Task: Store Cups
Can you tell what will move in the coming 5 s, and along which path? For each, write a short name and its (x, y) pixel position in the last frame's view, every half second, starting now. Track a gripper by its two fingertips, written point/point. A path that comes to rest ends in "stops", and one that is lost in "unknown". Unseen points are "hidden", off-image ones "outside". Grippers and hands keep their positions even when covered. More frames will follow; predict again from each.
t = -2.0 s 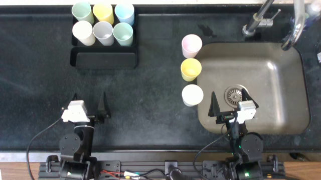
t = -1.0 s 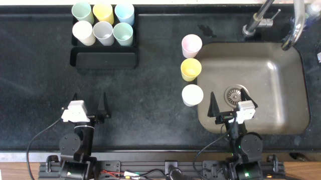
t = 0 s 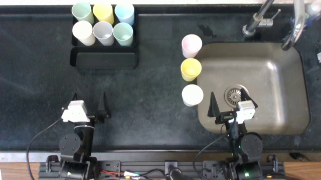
pink cup: (191, 46) (191, 46) (191, 46) (191, 46) (191, 46) (191, 46) (191, 45) (184, 44) (119, 41) (86, 42) (84, 46)
robot's left gripper: (75, 92)/(101, 90) (75, 90)/(100, 87) (90, 47)/(116, 44) (150, 29)/(176, 27) (169, 43)/(193, 41) (171, 45)/(191, 43) (181, 42)/(184, 41) (175, 43)/(175, 43) (92, 16)/(92, 16) (64, 63)/(65, 63) (68, 57)/(68, 57)

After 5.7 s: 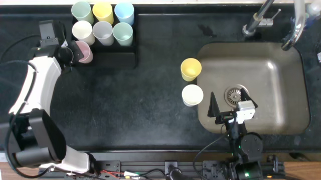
yellow cup: (191, 69) (191, 69) (191, 69) (191, 69) (191, 69) (191, 69) (187, 67) (183, 64) (164, 56) (105, 41) (92, 47)
robot's left gripper: (70, 54)/(71, 53) (67, 56)/(71, 54) (58, 56)/(74, 46) (69, 38)/(91, 27) (146, 42)/(169, 38) (169, 61)/(191, 59) (173, 65)/(189, 64) (182, 64)/(183, 64) (162, 54)/(162, 54) (85, 48)/(86, 47) (89, 58)/(89, 58)

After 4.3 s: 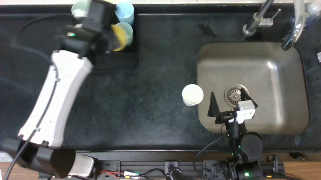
yellow cup: (115, 39) (89, 46) (96, 50) (99, 50) (100, 52) (101, 53) (101, 54) (100, 56) stops
robot's left gripper: (105, 41)/(105, 41) (85, 55)/(85, 55) (94, 59)/(94, 59) (98, 58)/(98, 58) (100, 60)/(100, 60) (100, 61)/(100, 61) (99, 65)/(98, 53) (95, 61)/(94, 44) (65, 28)/(64, 1) (55, 23)/(84, 18) (65, 68)/(97, 71)

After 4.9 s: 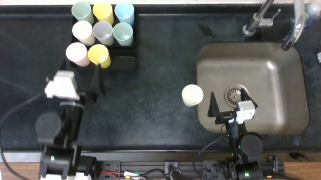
robot's left gripper: (64, 61)/(97, 64) (74, 83)/(103, 86) (81, 91)/(107, 92) stops
robot's right gripper: (214, 93)/(242, 90) (214, 93)/(242, 90) (214, 93)/(242, 90) (214, 93)/(242, 90) (214, 93)/(242, 90) (214, 93)/(242, 90) (214, 93)/(242, 90) (213, 93)/(241, 90) (202, 97)/(228, 90) (200, 99)/(226, 91) (212, 93)/(243, 86)

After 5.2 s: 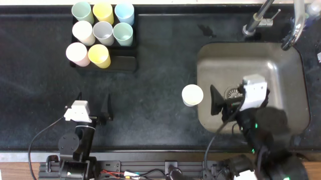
white cup: (192, 96) (192, 96) (192, 96) (192, 96) (193, 94) (187, 79) (181, 64) (152, 37) (131, 47) (126, 49) (128, 52)
robot's right gripper: (214, 88)/(247, 81) (206, 88)/(236, 80) (197, 94)/(223, 88) (199, 96)/(222, 92) (200, 94)/(217, 90) (201, 92)/(202, 92) (192, 76)/(193, 76) (160, 35)/(161, 35) (140, 50)/(141, 50) (135, 52)/(136, 52) (138, 53)/(138, 53)

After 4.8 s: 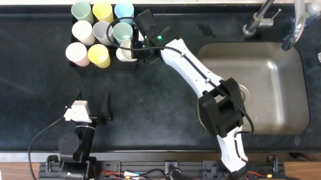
white cup: (128, 51) (129, 55) (127, 57) (124, 57) (121, 57) stops
robot's right gripper: (138, 52)/(138, 52) (139, 58)/(139, 58) (134, 61)/(145, 59) (130, 49)/(147, 45) (176, 22)/(201, 15) (229, 56)/(266, 51) (222, 85)/(255, 80) (216, 92)/(246, 87) (211, 94)/(239, 88) stops

